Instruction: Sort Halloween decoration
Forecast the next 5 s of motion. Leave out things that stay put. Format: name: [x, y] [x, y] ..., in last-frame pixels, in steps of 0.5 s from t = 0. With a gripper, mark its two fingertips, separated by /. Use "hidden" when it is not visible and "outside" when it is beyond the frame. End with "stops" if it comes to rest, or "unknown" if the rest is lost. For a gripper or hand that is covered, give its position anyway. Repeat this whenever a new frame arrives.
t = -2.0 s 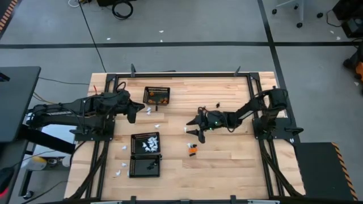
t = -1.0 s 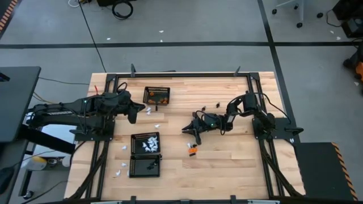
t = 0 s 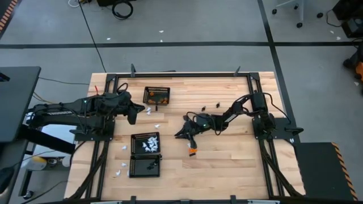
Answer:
robot's left gripper: [144, 107]/[145, 108] [142, 111]/[142, 112] [137, 114]/[138, 115] [136, 118]/[137, 119] [136, 118]/[136, 119] [141, 111]/[141, 112] [141, 107]/[142, 108] stops
robot's right gripper: [175, 138]/[175, 136] [159, 143]/[159, 141] [144, 146]/[144, 144] [143, 147]/[142, 142] [155, 143]/[154, 138] [195, 123]/[196, 120] [214, 120]/[215, 117] [210, 113]/[213, 108] [202, 109]/[205, 102] [200, 110]/[202, 106] [200, 110]/[200, 108]

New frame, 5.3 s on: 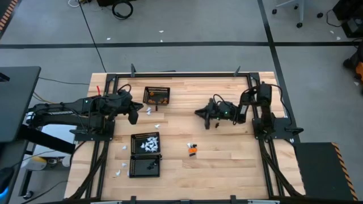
black cat figurine: [196, 113] [182, 129] [169, 146] [167, 148] [167, 148] [167, 148] [167, 148] [166, 150] [167, 153] [160, 160] [152, 166]
robot's right gripper: [194, 113]/[195, 111] [178, 127]/[178, 126] [165, 146]/[165, 145] [167, 147]/[166, 142] [167, 151]/[166, 145] [167, 151]/[166, 146] [167, 149]/[167, 148] [168, 149]/[167, 148] [168, 153]/[168, 152] [164, 159]/[164, 158] [151, 163]/[151, 162]

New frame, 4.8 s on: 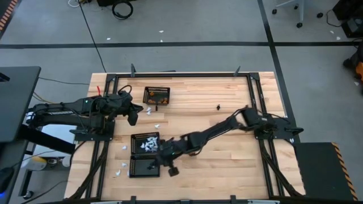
orange pumpkin figurine: hidden hidden hidden [195, 150] [195, 150] [195, 150] [195, 150] [195, 150] [196, 151] [190, 147] [184, 142]
robot's right gripper: [156, 166]/[155, 165] [152, 161]/[152, 160] [151, 158]/[151, 152] [162, 157]/[162, 152] [189, 154]/[190, 149] [194, 153]/[195, 145] [196, 154]/[195, 147] [195, 154]/[194, 148] [196, 153]/[196, 149] [196, 153]/[195, 149] [183, 147]/[183, 143]

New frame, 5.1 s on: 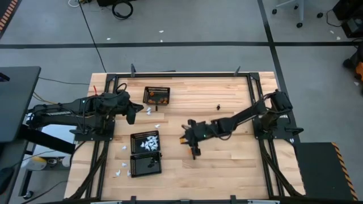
black cat figurine: [218, 107] [218, 107] [218, 107] [218, 107] [218, 107] [218, 107] [218, 107] hidden hidden hidden [197, 119]
orange pumpkin figurine: [183, 141] [168, 119] [153, 98] [162, 100] stops
robot's left gripper: [143, 107]/[144, 108] [143, 106]/[144, 107] [142, 105]/[143, 106] [141, 104]/[142, 105] [144, 101]/[145, 102] [147, 102]/[148, 102] [150, 103]/[151, 104] stops
robot's right gripper: [181, 143]/[180, 139] [169, 111]/[169, 108] [156, 94]/[157, 91] [156, 95]/[158, 90] [193, 92]/[196, 88] [214, 103]/[217, 101] [216, 105]/[223, 102] [216, 110]/[221, 107] [217, 110]/[218, 109] [214, 113]/[214, 113] [203, 117]/[203, 117]

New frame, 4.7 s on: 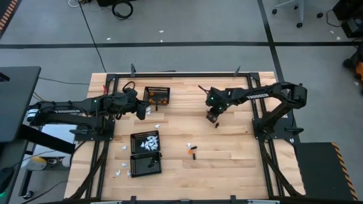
black cat figurine: hidden [197, 119] [176, 136] [150, 165] [150, 166] [153, 169] stops
robot's left gripper: [150, 103]/[151, 104] [150, 103]/[151, 104] [150, 103]/[150, 104] [149, 104]/[150, 105] [147, 106]/[148, 107] [146, 107]/[147, 108] stops
robot's right gripper: [210, 115]/[210, 115] [198, 121]/[198, 121] [177, 138]/[177, 138] [154, 160]/[154, 160] [153, 162]/[153, 158] [166, 155]/[166, 150] [201, 142]/[202, 137] [205, 144]/[205, 137] [198, 150]/[197, 144] [196, 152]/[195, 147] [195, 149]/[195, 149]

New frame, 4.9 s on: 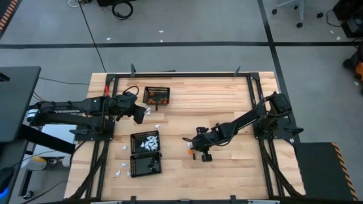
black oblong decoration: [193, 148] [184, 150] [167, 158] [151, 165] stops
robot's left gripper: [145, 109]/[146, 110] [146, 112]/[147, 112] [147, 112]/[148, 113] [143, 113]/[144, 114] [142, 115]/[143, 115] [142, 115]/[142, 116] [137, 118]/[138, 119] [141, 116]/[142, 117] stops
robot's right gripper: [195, 149]/[195, 149] [186, 151]/[186, 150] [175, 150]/[175, 149] [155, 163]/[155, 162] [155, 165]/[155, 163] [154, 160]/[154, 157] [176, 154]/[177, 150] [194, 158]/[194, 153] [190, 158]/[190, 151] [190, 157]/[190, 151] [187, 158]/[187, 152]

